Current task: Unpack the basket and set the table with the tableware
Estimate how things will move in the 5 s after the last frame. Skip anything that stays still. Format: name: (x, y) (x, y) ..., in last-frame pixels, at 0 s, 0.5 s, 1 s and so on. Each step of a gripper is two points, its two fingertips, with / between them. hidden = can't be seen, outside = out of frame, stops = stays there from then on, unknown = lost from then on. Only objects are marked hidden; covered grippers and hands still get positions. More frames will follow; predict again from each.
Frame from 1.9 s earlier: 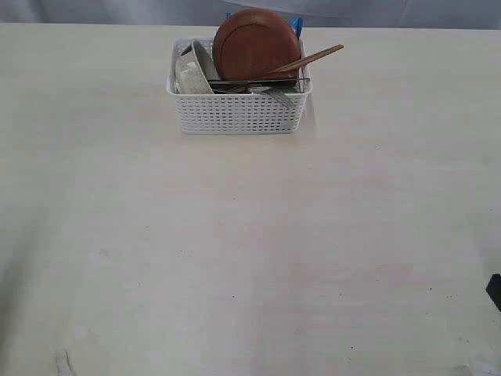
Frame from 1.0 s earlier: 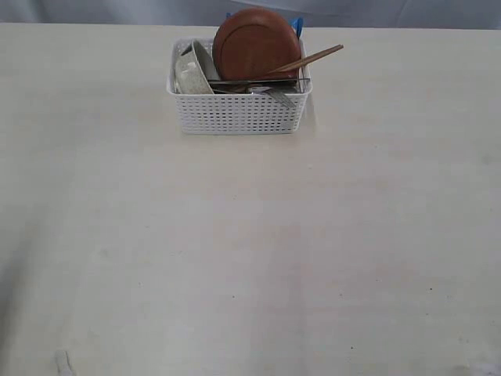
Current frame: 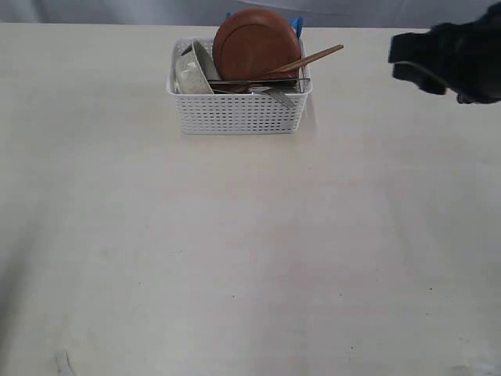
silver fork: (257, 94) (257, 94) (257, 94) (257, 94) (256, 94) (255, 91) (251, 77) (252, 44) (290, 61) (265, 222) (229, 234)
robot's right gripper: (400, 68)/(431, 72) (279, 102)/(320, 94) (256, 120)/(291, 110) (265, 114)/(298, 97) (262, 104)/(294, 87) (270, 98)/(281, 92) (277, 78)/(278, 77) (306, 36)/(307, 35) (361, 38)/(362, 37) (337, 184)/(337, 183) (297, 178)/(295, 176)

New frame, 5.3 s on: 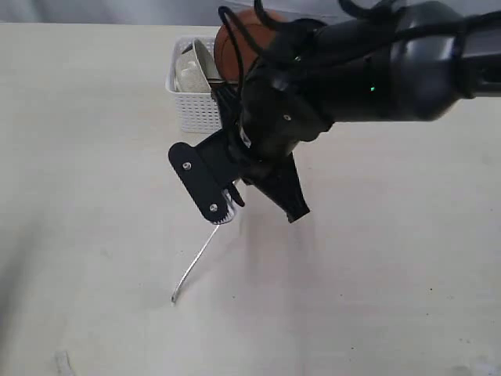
silver fork: (207, 242) (216, 256) (243, 267) (281, 269) (292, 256) (285, 252) (279, 248) (278, 247) (278, 247) (299, 227) (296, 217)
robot's right gripper: (248, 172)/(248, 171) (247, 188)/(246, 187) (261, 195)/(260, 194) (281, 200)/(280, 200) (286, 184)/(285, 183) (291, 193)/(265, 172) (310, 183)/(305, 147) (266, 220)/(298, 207) (262, 238)/(286, 230) (285, 231)/(285, 231) (298, 177)/(298, 176)

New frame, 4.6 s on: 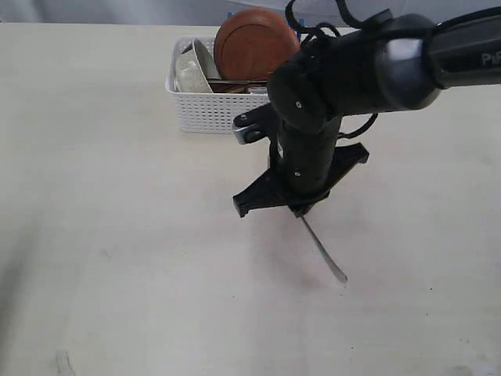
silver fork: (305, 222) (294, 216) (285, 217) (283, 222) (277, 226) (264, 236) (251, 245) (243, 251) stops
robot's right gripper: (294, 216)/(295, 215) (291, 180)/(291, 180) (276, 223)/(285, 206) (261, 257)/(286, 226) (268, 230)/(288, 204) (256, 234)/(259, 234) (233, 238)/(248, 239) (217, 175)/(263, 167) (267, 44)/(296, 33) (286, 95)/(305, 76) (289, 95)/(304, 79)

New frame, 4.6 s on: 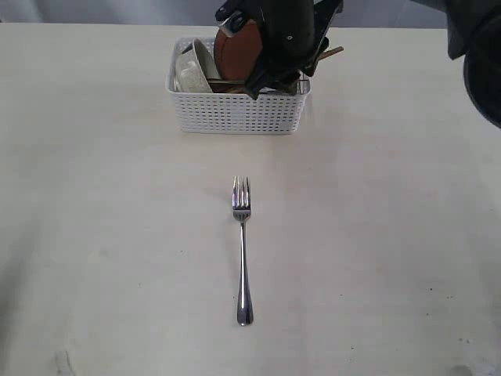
silver table knife: (258, 81) (264, 74) (269, 67) (273, 40) (279, 17) (243, 40) (157, 151) (150, 202) (196, 249) (231, 270) (248, 254)
white perforated basket of tableware: (239, 88) (246, 84) (253, 79) (258, 77) stops
robot's right gripper: (288, 96)/(306, 76) (293, 90)/(301, 81) (301, 83)/(301, 82) (300, 44)/(300, 43) outside outside (84, 103)/(85, 102) (127, 158)/(128, 158) (173, 172)/(174, 172) (198, 169)/(199, 169) (204, 183)/(205, 182)

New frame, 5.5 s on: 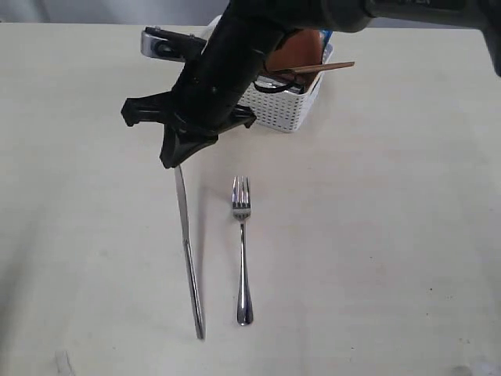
silver fork: (243, 251) (243, 251) (245, 250) (248, 250) (250, 250) (250, 250) (256, 245) (242, 238) (236, 235) stops
silver table knife: (189, 248) (208, 240) (212, 240) (212, 243) stops
robot's right gripper: (164, 164)/(165, 164) (177, 164)/(178, 164) (190, 160)/(190, 160) (177, 160)/(204, 159) (248, 193)/(263, 189) (239, 231)/(263, 224) (246, 224)/(249, 224) (232, 217)/(236, 216) (229, 213)/(233, 213) (215, 197)/(246, 195) (247, 65)/(280, 64)

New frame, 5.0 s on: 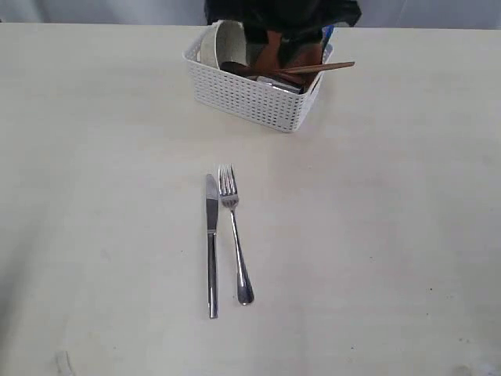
white perforated basket of tableware: (258, 77) (258, 77) (239, 83) (209, 93) (178, 104) (165, 109) stops
robot's right gripper: (247, 65)/(280, 64) (257, 91)/(280, 77) (246, 94)/(267, 80) (234, 96)/(237, 94) (180, 102)/(181, 101) (176, 126)/(176, 125) (175, 133)/(177, 103) (180, 53)/(202, 31) (180, 51)/(203, 32) (155, 87)/(177, 68) (98, 69)/(128, 62)

